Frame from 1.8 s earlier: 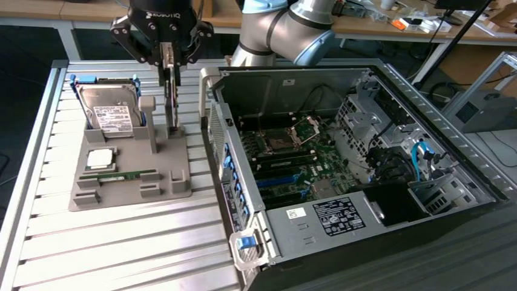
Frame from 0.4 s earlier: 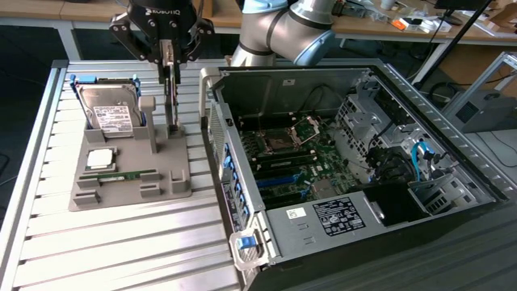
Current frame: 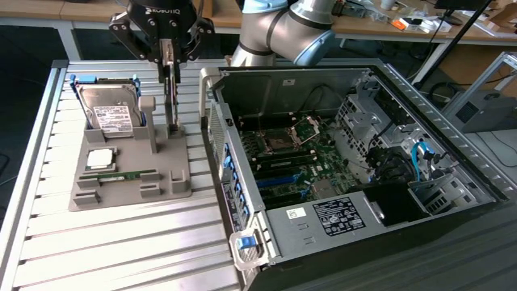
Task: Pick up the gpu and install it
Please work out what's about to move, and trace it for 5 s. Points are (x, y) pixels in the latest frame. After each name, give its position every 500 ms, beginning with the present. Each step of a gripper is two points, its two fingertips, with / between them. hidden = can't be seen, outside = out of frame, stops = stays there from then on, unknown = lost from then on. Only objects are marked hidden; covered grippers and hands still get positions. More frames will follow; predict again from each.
graphics card: (170, 85) (170, 83) (170, 82) (170, 80) (170, 78) (170, 76) (170, 75) (170, 73) stops
gripper: (175, 78)/(164, 78) (175, 77)/(164, 77) (175, 75)/(164, 75) (175, 74)/(164, 74) (175, 72)/(164, 72) (175, 71)/(163, 71) (175, 69)/(163, 69) (175, 68)/(163, 68) stops

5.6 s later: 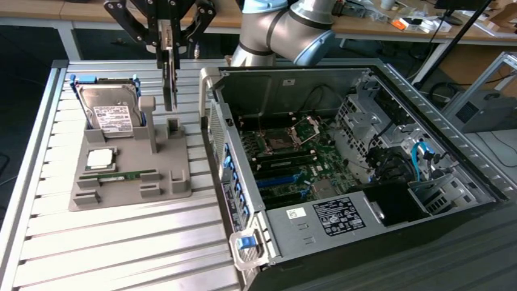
graphics card: (169, 68) (169, 66) (169, 66) (169, 65) (169, 65) (172, 65) (176, 65) (179, 65) (182, 65) (185, 65) (189, 65)
gripper: (175, 64)/(163, 64) (174, 62)/(163, 62) (174, 62)/(163, 61) (174, 62)/(163, 61) (175, 62)/(163, 61) (178, 62)/(167, 62) (182, 62)/(170, 62) (185, 62)/(173, 62) (187, 62)/(176, 62) (191, 62)/(180, 62) (194, 62)/(183, 62)

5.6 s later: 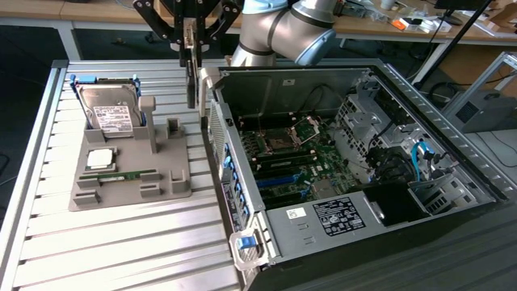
graphics card: (192, 65) (196, 65) (199, 65) (202, 65) (205, 65) (208, 65) (211, 65) (215, 65) (218, 65) (220, 65) (223, 65)
gripper: (197, 62)/(186, 62) (199, 62)/(188, 62) (202, 62)/(191, 62) (205, 62)/(194, 62) (208, 62)/(197, 62) (210, 62)/(199, 62) (214, 62)/(203, 62) (217, 62)/(206, 62) (220, 63)/(210, 62) (223, 63)/(212, 62) (225, 63)/(215, 62)

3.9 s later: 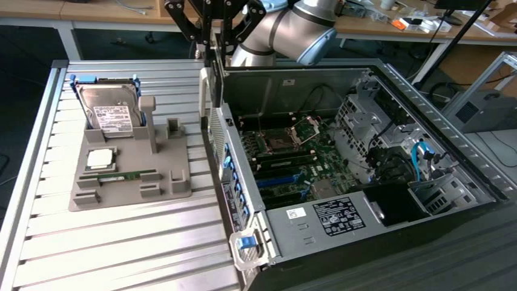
graphics card: (217, 65) (220, 65) (223, 65) (226, 65) (230, 66) (233, 66) (236, 67) (239, 67) (242, 68) (245, 68) (248, 69)
gripper: (220, 63)/(209, 62) (223, 63)/(212, 62) (225, 63)/(214, 62) (229, 63)/(218, 62) (232, 63)/(222, 62) (235, 63)/(225, 62) (238, 63)/(228, 62) (241, 63)/(231, 62) (244, 63)/(234, 63) (247, 63)/(236, 63) (249, 63)/(239, 63)

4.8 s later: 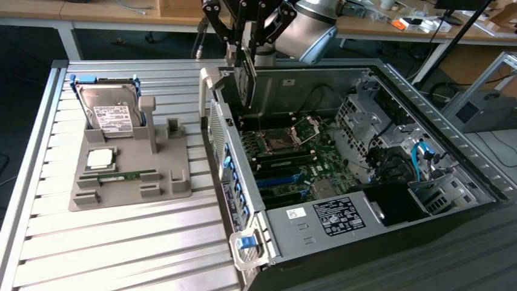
graphics card: (246, 69) (250, 69) (253, 70) (256, 71) (260, 72) (265, 74) (270, 75) (274, 77) (278, 78) stops
gripper: (248, 63)/(238, 63) (252, 63)/(241, 63) (254, 63)/(244, 63) (257, 63)/(247, 63) (261, 64)/(251, 64) (272, 70)/(262, 70) (275, 71)/(265, 71) (277, 72)/(267, 72) (279, 72)/(269, 72) stops

